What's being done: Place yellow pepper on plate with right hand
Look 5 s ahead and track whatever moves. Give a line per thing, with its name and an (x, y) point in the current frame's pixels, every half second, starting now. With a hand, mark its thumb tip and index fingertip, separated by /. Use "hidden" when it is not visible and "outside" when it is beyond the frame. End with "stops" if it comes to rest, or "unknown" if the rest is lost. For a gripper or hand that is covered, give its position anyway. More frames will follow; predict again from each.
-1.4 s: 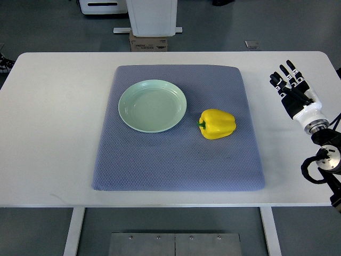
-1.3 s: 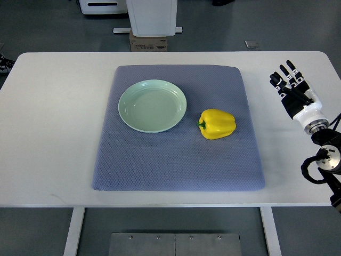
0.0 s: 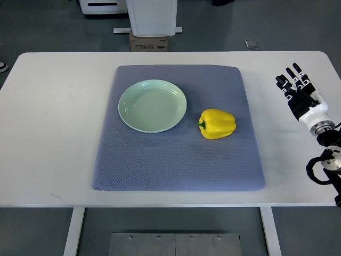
black and white robot hand: (289, 91)/(294, 63) (287, 89)/(290, 62) (285, 88)/(286, 61) (282, 87)/(282, 60) (282, 84)/(280, 52) (258, 82)/(265, 48) (227, 100)/(227, 60) (212, 122)/(201, 81) (211, 131)/(197, 91) (211, 134)/(197, 102) (211, 136)/(199, 110)

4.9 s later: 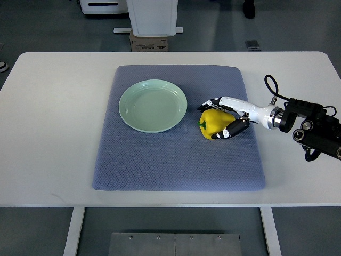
yellow bell pepper: (217, 124) (217, 121) (202, 102) (173, 99) (161, 98) (163, 98) (163, 100) (162, 108) (163, 112) stops
black and white robot hand: (212, 137)/(198, 109) (210, 133)/(200, 108) (195, 113)/(184, 88) (164, 111)/(155, 86) (150, 109)/(143, 85) (152, 109)/(146, 85) (152, 111)/(147, 87) (153, 118)/(145, 89) (155, 122)/(146, 84) (150, 112)/(147, 69) (183, 81)/(191, 43)

